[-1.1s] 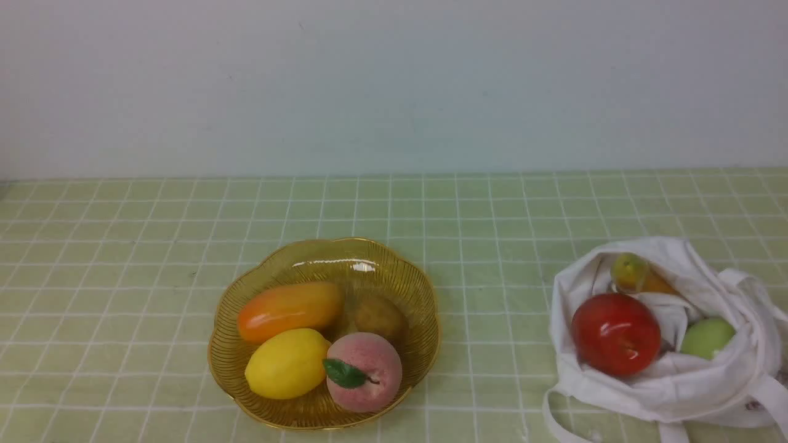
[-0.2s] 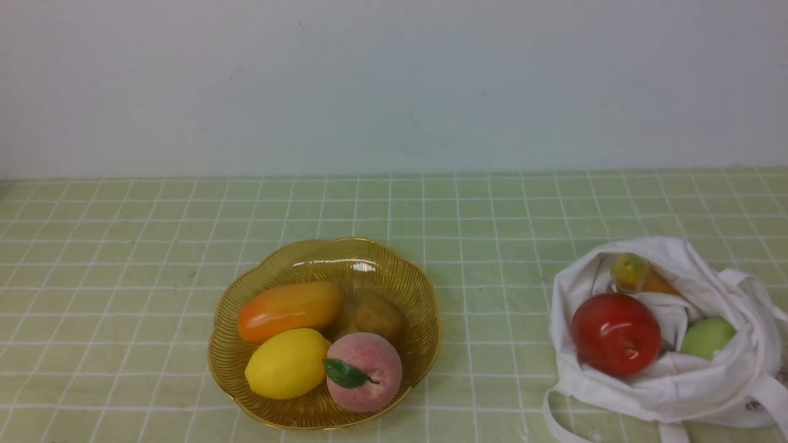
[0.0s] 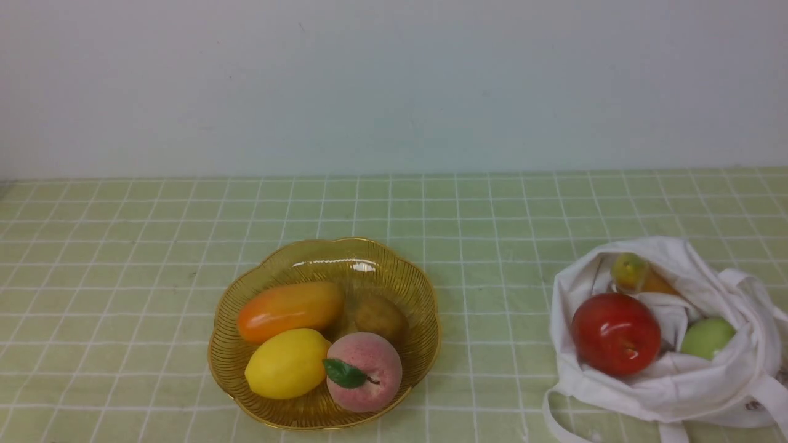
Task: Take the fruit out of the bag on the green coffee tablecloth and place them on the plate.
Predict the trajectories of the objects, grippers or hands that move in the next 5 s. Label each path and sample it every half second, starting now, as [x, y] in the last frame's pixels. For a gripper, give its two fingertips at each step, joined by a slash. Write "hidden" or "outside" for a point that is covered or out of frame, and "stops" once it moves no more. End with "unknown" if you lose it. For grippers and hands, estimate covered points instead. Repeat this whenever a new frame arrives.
red apple: [616, 333] [616, 333] [616, 333] [616, 333] [616, 333] [615, 333] [612, 334] [608, 333] [585, 298] [436, 201] [364, 233]
robot's right gripper: outside outside outside [701, 347]/[701, 347] [637, 328]/[680, 318] [603, 322]/[668, 320] [594, 317]/[658, 317] [593, 315]/[645, 320] [593, 284]/[644, 290] [416, 183]/[463, 168] [344, 241]/[387, 226]

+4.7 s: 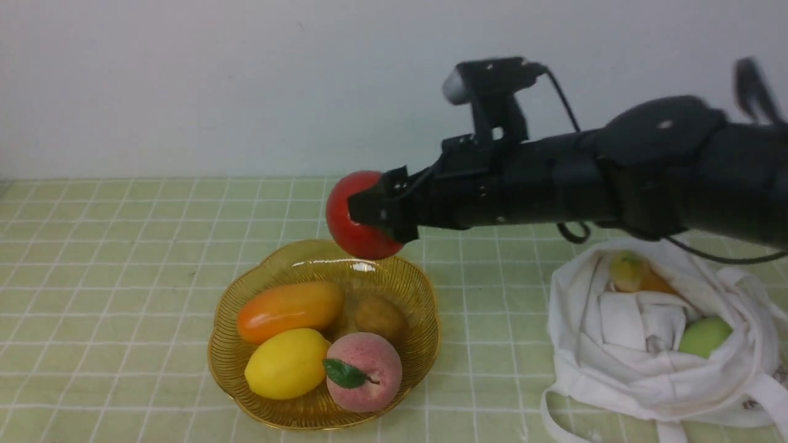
red apple: [368, 215] [361, 249] [366, 273] stops
robot's right gripper: [354, 217]/[399, 200] [344, 248]/[386, 234] [331, 231]/[380, 213] [486, 103]/[486, 102] [783, 197]/[783, 197] outside outside outside outside stops

